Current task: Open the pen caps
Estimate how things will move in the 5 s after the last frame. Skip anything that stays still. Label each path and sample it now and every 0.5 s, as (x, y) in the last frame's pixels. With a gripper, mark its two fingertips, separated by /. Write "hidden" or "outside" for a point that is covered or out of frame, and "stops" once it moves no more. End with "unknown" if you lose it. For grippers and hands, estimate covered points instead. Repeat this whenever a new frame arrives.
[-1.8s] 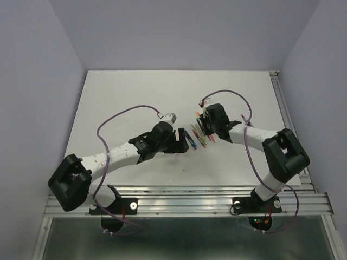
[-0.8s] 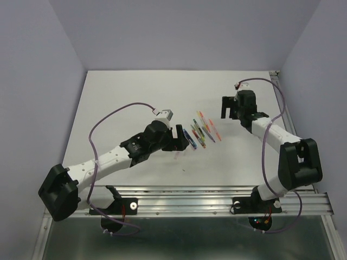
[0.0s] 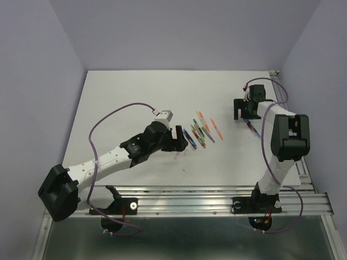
dark red pen: (248, 125) (246, 127) (243, 129) (232, 132) (211, 137) (206, 135) (205, 131) (213, 120) (211, 127) (205, 139) (206, 140)
robot's left gripper: (171, 141)/(187, 143) (170, 141)/(186, 142) (170, 140)/(186, 142) (172, 141)/(187, 143) (186, 146)/(200, 150) (198, 144)/(210, 149) (203, 148)/(203, 148) (196, 164)/(198, 164) (185, 160)/(187, 160) (178, 158)/(180, 158) (176, 158)/(181, 158)
robot's right gripper: (235, 118)/(249, 118) (237, 120)/(245, 119) (238, 120)/(240, 119) (232, 119)/(232, 119) (216, 123)/(216, 123) (211, 125)/(211, 125) (211, 124)/(211, 124) (223, 107)/(223, 107) (210, 113)/(210, 113) (199, 129)/(199, 129) (199, 130)/(199, 129)

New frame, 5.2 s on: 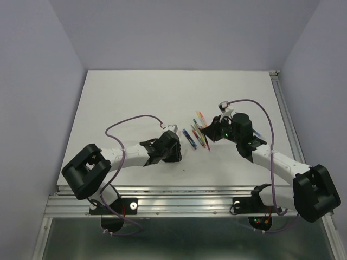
dark red pen: (207, 141) (213, 138) (213, 128) stops
blue pen: (253, 130) (253, 130) hidden hidden hidden (253, 130) (254, 132) (249, 133) (231, 135) (206, 137) (200, 138)
robot's left gripper: (176, 158)/(182, 158) (174, 154)/(187, 155) (173, 148)/(189, 149) (170, 147)/(186, 148) (170, 146)/(185, 147) (169, 145)/(185, 147) (169, 145)/(184, 147) (169, 144)/(185, 146) (175, 144)/(189, 147) (189, 150)/(202, 157) (197, 149)/(204, 153)
robot's right gripper: (201, 130)/(201, 130) (208, 128)/(208, 128) (209, 120)/(209, 120) (208, 121)/(211, 120) (217, 116)/(233, 114) (237, 120)/(254, 120) (244, 124)/(256, 125) (247, 123)/(247, 123) (231, 123)/(231, 123) (207, 128)/(207, 129) (203, 126)/(204, 126)

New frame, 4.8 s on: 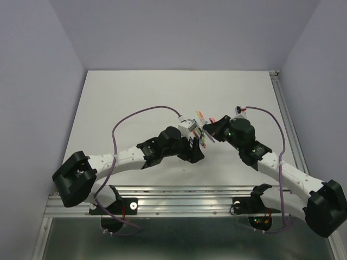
blue pen: (201, 138) (200, 139) (205, 125) (209, 120) (211, 125) (212, 128) stops
robot's left gripper: (194, 151)/(204, 156) (199, 151)/(200, 152) (197, 161)/(198, 161) (185, 163)/(187, 164) (172, 152)/(173, 152) (171, 153)/(172, 153) (171, 153)/(173, 153) (173, 154)/(175, 154) (173, 155)/(177, 155) (169, 150)/(182, 151) (136, 128)/(153, 120)
robot's right gripper: (204, 126)/(204, 126) (203, 126)/(203, 126) (207, 117)/(208, 117) (212, 108)/(213, 108) (208, 121)/(209, 120) (207, 121)/(209, 120) (204, 116)/(216, 112) (215, 111)/(234, 112) (222, 115)/(240, 118) (226, 115)/(244, 120) (231, 120)/(249, 127)

